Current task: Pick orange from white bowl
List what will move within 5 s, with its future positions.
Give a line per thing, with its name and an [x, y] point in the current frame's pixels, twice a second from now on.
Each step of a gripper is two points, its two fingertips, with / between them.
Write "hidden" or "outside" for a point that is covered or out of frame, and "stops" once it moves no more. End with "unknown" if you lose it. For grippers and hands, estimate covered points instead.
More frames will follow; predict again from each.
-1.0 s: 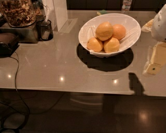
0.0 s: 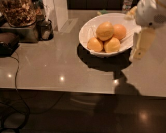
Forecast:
robot gripper with yellow fingers: [132, 61]/[125, 18] [117, 48]/[107, 10] [116, 45]/[107, 6] [118, 41]/[112, 4] [121, 36]/[116, 2] [115, 38]/[111, 6] [110, 40]/[106, 11] [106, 42]/[103, 15] [104, 44]/[101, 19] [103, 46]/[101, 23] [102, 44]/[100, 25]

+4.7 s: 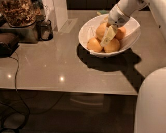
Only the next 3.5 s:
orange: [105, 32] [104, 32] [104, 32] [104, 32] [106, 31] [114, 30] [125, 35] [130, 41]
robot gripper with yellow fingers: [102, 45]/[100, 24] [101, 44]/[100, 25] [101, 43]/[100, 26] [100, 42]/[100, 27] [102, 41]/[102, 26] [109, 40]/[109, 24] [119, 45]/[119, 28] [124, 50]/[124, 33]

